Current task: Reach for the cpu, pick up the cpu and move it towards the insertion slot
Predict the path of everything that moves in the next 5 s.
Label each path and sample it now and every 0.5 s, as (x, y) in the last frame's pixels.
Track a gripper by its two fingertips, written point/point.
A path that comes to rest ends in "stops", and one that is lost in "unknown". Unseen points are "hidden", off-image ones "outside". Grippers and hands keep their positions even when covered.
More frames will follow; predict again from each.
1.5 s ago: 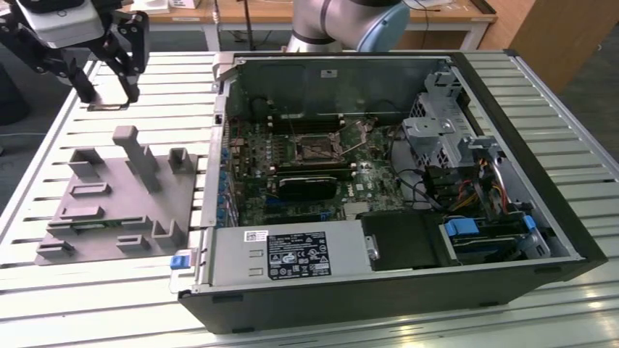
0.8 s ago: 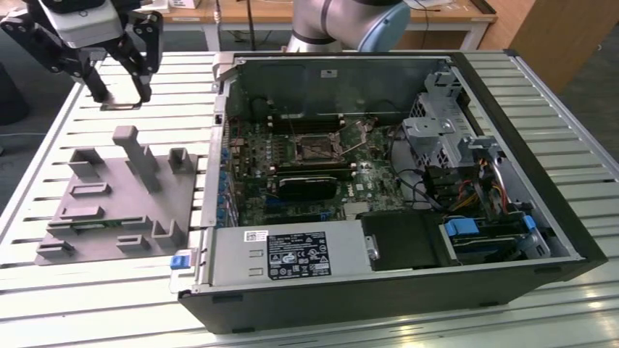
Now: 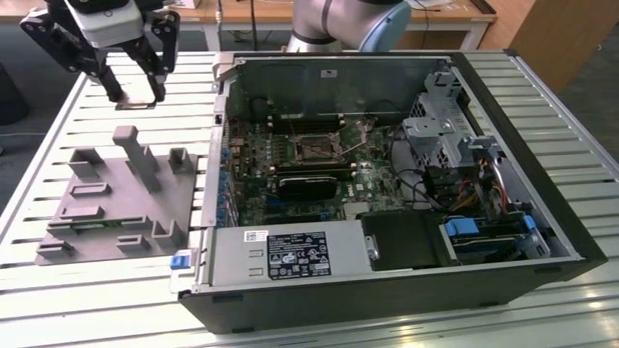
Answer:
square silver CPU chip: (136, 96) (146, 95) (156, 95) (166, 95) (176, 95) (185, 94) (194, 94) (203, 94) (212, 93) (221, 93) (229, 93)
gripper: (160, 97)/(121, 97) (169, 97)/(131, 97) (179, 97)/(141, 97) (189, 96)/(151, 96) (198, 96)/(160, 96) (207, 96)/(170, 96) (216, 96)/(179, 96) (224, 95)/(188, 95) (233, 95)/(196, 95) (241, 95)/(205, 95) (249, 95)/(213, 95)

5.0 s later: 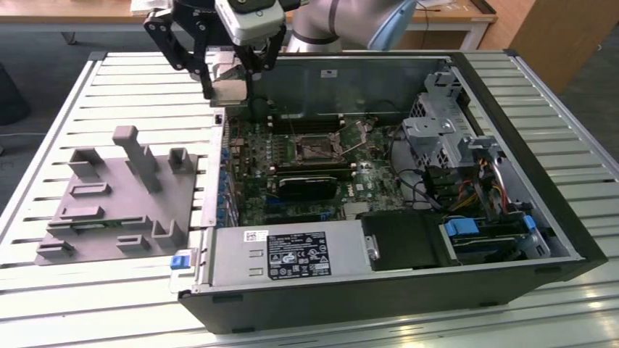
square silver CPU chip: (229, 93) (238, 93) (247, 92) (256, 92) (265, 92) (274, 91) (282, 91) (290, 90) (297, 88) (303, 84) (310, 80)
gripper: (249, 95)/(213, 95) (257, 94)/(221, 95) (265, 94)/(229, 94) (272, 94)/(237, 94) (283, 94)/(248, 94) (295, 94)/(260, 94) (302, 94)/(268, 94) (309, 92)/(275, 92) (314, 90)/(281, 90) (320, 86)/(288, 86) (327, 81)/(295, 81)

